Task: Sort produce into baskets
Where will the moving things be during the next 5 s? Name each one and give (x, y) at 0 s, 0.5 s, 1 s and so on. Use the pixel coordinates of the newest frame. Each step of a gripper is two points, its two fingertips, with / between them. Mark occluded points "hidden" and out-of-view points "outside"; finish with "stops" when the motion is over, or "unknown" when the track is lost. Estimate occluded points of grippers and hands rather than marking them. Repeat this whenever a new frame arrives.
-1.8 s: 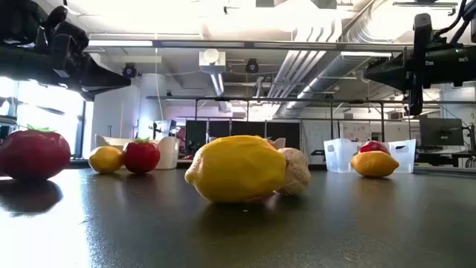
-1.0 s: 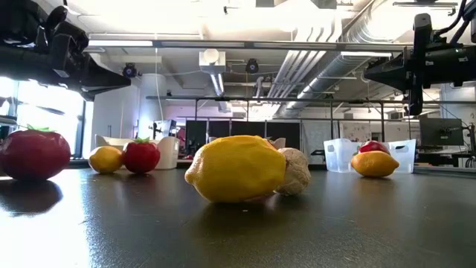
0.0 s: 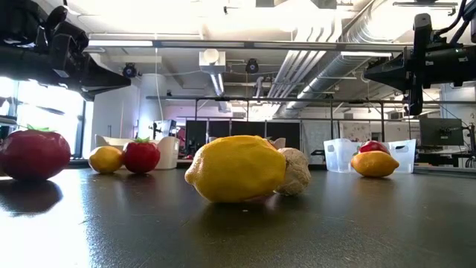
right gripper: (364, 73)/(365, 77) (364, 73)/(365, 77) (364, 73)/(365, 77) (363, 75)/(364, 79) (365, 51)/(367, 54) (360, 49)/(361, 54) (330, 54)/(330, 63) (300, 58)/(300, 72) (261, 78)/(269, 90) (253, 97)/(260, 103) (255, 118)/(259, 118)

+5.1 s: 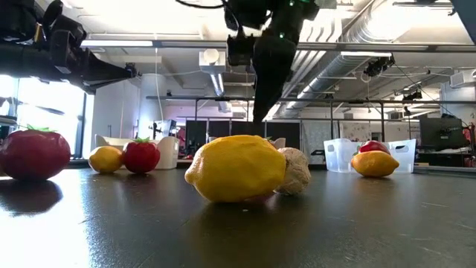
red tomato: (249, 171) (249, 171) (254, 166) (252, 147) (251, 132) (257, 132) (262, 135) (264, 147) hidden hidden (254, 122)
right gripper: (256, 122)/(259, 121) (257, 148)/(253, 144) (260, 156)/(252, 150) (252, 139)/(252, 136) (247, 127)/(253, 125) (253, 128)/(259, 127) (259, 133)/(264, 132) (262, 147)/(266, 146) (259, 152)/(263, 150) (255, 136)/(260, 135) (251, 120)/(256, 119)

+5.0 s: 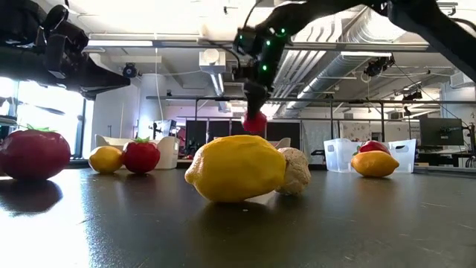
red tomato: (254, 122) (251, 122) (265, 135) hidden hidden hidden hidden hidden hidden hidden hidden
left gripper: (130, 80)/(129, 83) (130, 80)/(129, 83) (130, 80)/(129, 83) (130, 79)/(129, 82) (130, 79)/(129, 82) (130, 80)/(129, 83) (131, 81)/(130, 84) (137, 81)/(135, 84) (141, 83)/(139, 86) (143, 87)/(141, 90) (143, 92)/(141, 95)
right gripper: (251, 120)/(256, 119) (247, 120)/(252, 119) (261, 134)/(266, 133) (263, 140)/(268, 138) (263, 126)/(267, 125) (260, 96)/(264, 97) (281, 82)/(285, 84) (305, 95)/(309, 97) (328, 109)/(333, 112) (345, 129)/(351, 130) (358, 150)/(360, 146)

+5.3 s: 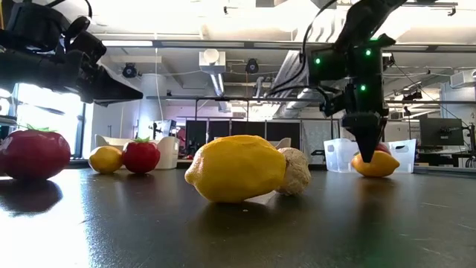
yellow lemon: (374, 164) (378, 164) (341, 116) (348, 129) (349, 143) (349, 150) (349, 150) (347, 152) (346, 155) (346, 160) (347, 160)
red tomato with green stem: (373, 156) (378, 158) (392, 159) (393, 159) (394, 159) (395, 159) (398, 159) (401, 159) (399, 159) (393, 159) (389, 159)
right gripper: (367, 162)/(366, 156) (372, 169)/(370, 161) (334, 119)/(338, 116) (345, 133)/(347, 129) (350, 145)/(352, 142) (352, 152)/(353, 149) (350, 153)/(352, 150) (347, 155)/(349, 152) (344, 156)/(346, 153) (341, 150)/(343, 147) (335, 130)/(337, 128)

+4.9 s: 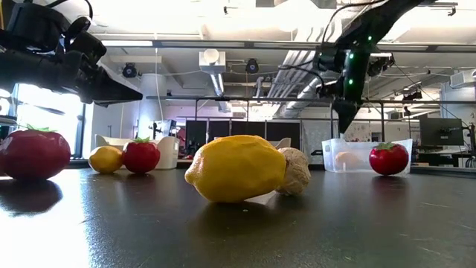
left gripper: (143, 95)/(141, 98) (143, 95)/(141, 98) (143, 95)/(141, 98) (143, 95)/(141, 98) (143, 95)/(141, 98) (143, 90)/(141, 93) (150, 90)/(148, 93) (160, 92)/(158, 95) (172, 99)/(169, 101) (189, 112)/(185, 114) (216, 128)/(209, 131)
right gripper: (341, 133)/(344, 132) (309, 115)/(313, 115) (294, 102)/(297, 103) (282, 90)/(285, 92) (271, 78)/(273, 80) (267, 70)/(270, 74) (268, 74)/(270, 77) (270, 79)/(272, 82) (271, 84)/(274, 87) (273, 87)/(275, 90) (274, 88)/(276, 91)

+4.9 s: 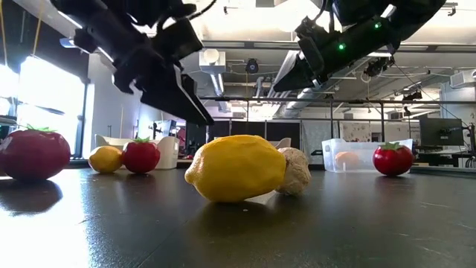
ginger root: hidden hidden hidden (205, 120) (163, 109) (154, 134) hidden hidden hidden hidden hidden
left gripper: (213, 122)/(207, 125) (227, 151)/(215, 153) (218, 162)/(210, 166) (205, 126)/(200, 132) (168, 111)/(157, 112) (162, 135)/(149, 136) (163, 143)/(149, 144) (165, 144)/(149, 145) (171, 131)/(156, 132) (180, 108)/(169, 110) (184, 90)/(179, 97)

